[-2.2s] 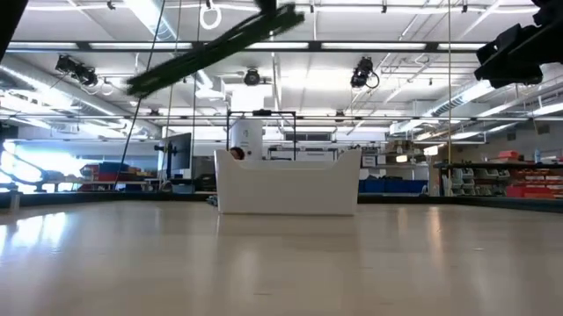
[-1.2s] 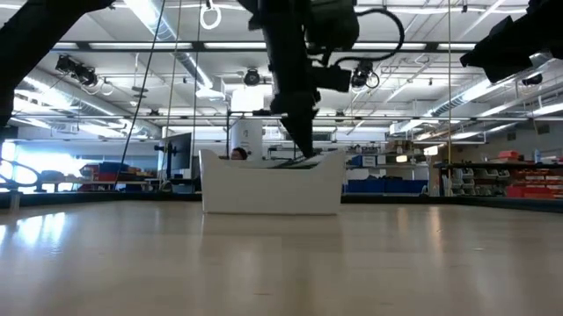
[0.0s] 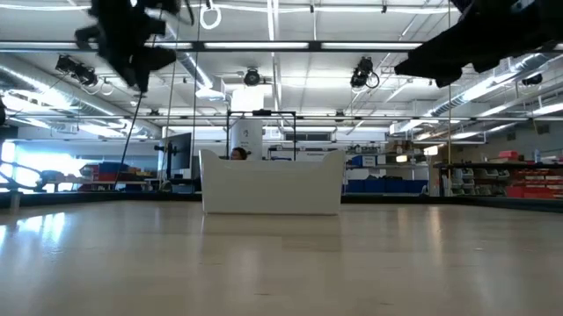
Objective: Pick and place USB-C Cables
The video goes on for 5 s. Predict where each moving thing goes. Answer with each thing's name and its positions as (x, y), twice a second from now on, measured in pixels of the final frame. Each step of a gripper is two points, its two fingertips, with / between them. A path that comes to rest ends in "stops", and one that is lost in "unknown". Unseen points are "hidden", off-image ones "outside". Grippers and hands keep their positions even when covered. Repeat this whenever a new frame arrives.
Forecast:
robot's left gripper: (134, 86)/(146, 91) (147, 152)/(165, 150) (188, 187)/(206, 184) (208, 201)/(225, 199) (215, 201)/(217, 201) (242, 108)/(243, 108) (294, 122)/(294, 122) (296, 156)/(297, 155) (239, 55)/(239, 49) (165, 26)/(165, 26) (144, 43)/(143, 43)
robot's right gripper: (408, 60)/(398, 71) (364, 78)/(361, 89) (354, 87)/(354, 96) (357, 83)/(355, 93) (362, 79)/(358, 89) (377, 52)/(370, 64) (377, 42)/(371, 54) (387, 51)/(380, 63) (432, 34)/(424, 46) (470, 3)/(469, 3) (459, 39)/(459, 39)

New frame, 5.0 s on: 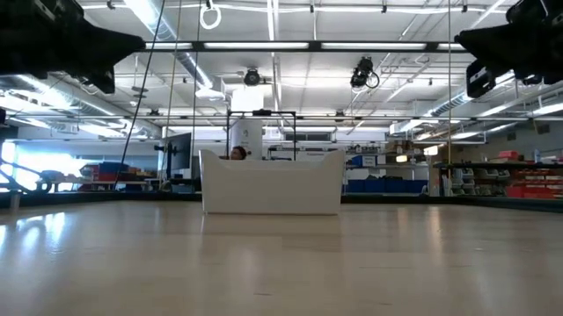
robot's left gripper: (144, 43)/(143, 43) (143, 49)/(143, 49) (143, 71)/(143, 71) stops
robot's right gripper: (459, 39)/(459, 39) (460, 50)/(460, 50) (444, 64)/(443, 65) stops

